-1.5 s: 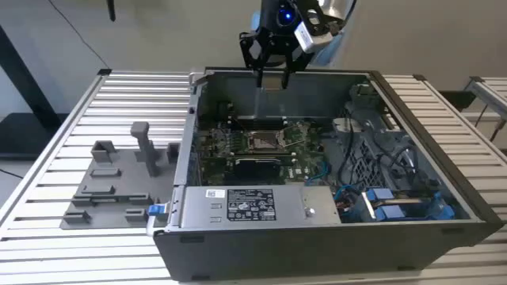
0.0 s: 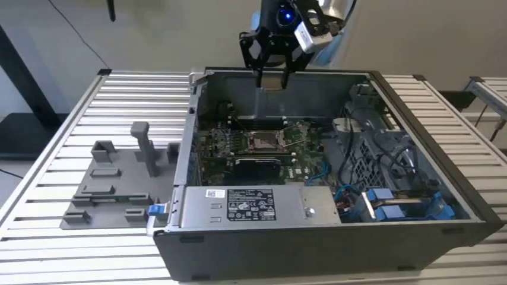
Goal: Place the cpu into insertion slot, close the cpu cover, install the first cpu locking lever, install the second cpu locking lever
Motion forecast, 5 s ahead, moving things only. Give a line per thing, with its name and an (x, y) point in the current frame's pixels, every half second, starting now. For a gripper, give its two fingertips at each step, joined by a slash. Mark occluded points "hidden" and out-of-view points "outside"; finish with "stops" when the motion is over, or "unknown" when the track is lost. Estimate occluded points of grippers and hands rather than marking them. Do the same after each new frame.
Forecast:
silver CPU chip: (272, 83) (271, 84) (270, 84) (270, 85) (271, 86) (271, 87) (271, 89) (272, 90) (272, 91) stops
gripper: (282, 86)/(260, 85) (280, 86)/(259, 84) (281, 87)/(259, 85) (281, 88)/(260, 85) (282, 90)/(260, 85) (282, 91)/(261, 86) (282, 93)/(262, 87) (282, 95)/(263, 88) (283, 96)/(264, 88) (283, 97)/(265, 89) (283, 101)/(266, 91)

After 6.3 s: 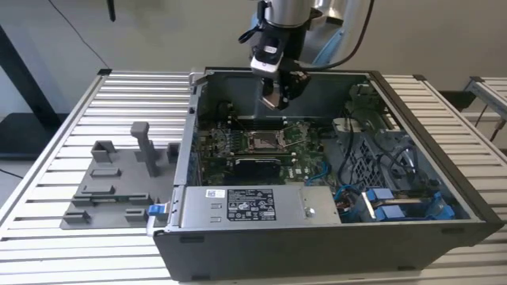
silver CPU chip: (273, 101) (273, 102) (273, 103) (273, 105) (273, 106) (274, 107) (274, 109) (274, 110) (274, 112) stops
gripper: (282, 107)/(268, 96) (281, 110)/(269, 98) (280, 112)/(270, 99) (280, 113)/(270, 101) (279, 115)/(271, 102) (278, 117)/(272, 104) (277, 119)/(272, 106) (276, 121)/(272, 107) (276, 122)/(273, 108) stops

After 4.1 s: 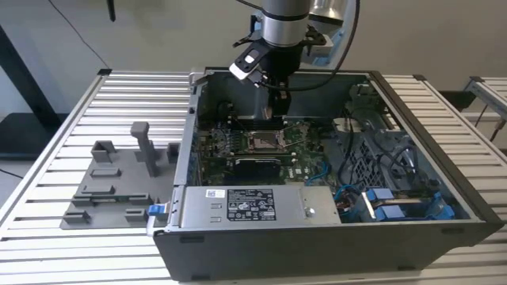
silver CPU chip: (274, 112) (273, 113) (272, 115) (270, 118) (269, 121) (268, 124) (268, 127) (267, 129) stops
gripper: (276, 122)/(273, 108) (275, 122)/(272, 109) (273, 124)/(270, 111) (272, 127)/(269, 114) (271, 130)/(268, 116) (270, 132)/(268, 119) (270, 135)/(267, 121) (270, 137)/(267, 124) stops

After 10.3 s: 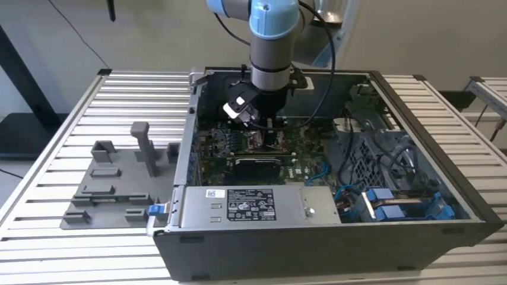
gripper: (266, 149)/(264, 136) (266, 150)/(264, 136) (266, 150)/(264, 136) (266, 150)/(264, 136) (266, 150)/(264, 137) (266, 150)/(264, 137) (266, 150)/(264, 137) (266, 150)/(264, 136) (266, 149)/(264, 133) (267, 143)/(265, 127) (268, 135)/(266, 119)

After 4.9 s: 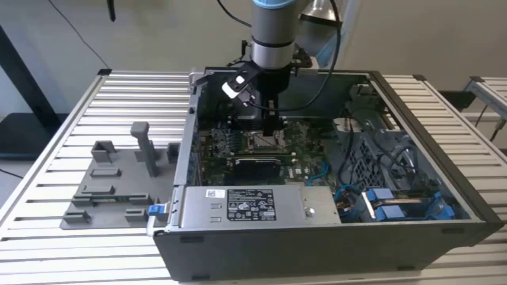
gripper: (268, 137)/(266, 121) (269, 129)/(266, 113) (269, 126)/(267, 113) (270, 123)/(269, 116) (276, 120)/(276, 120) (283, 120)/(283, 120) (291, 120)/(291, 120) (299, 121)/(299, 121) (306, 122)/(306, 122) (309, 124)/(309, 124) (312, 126)/(312, 125)

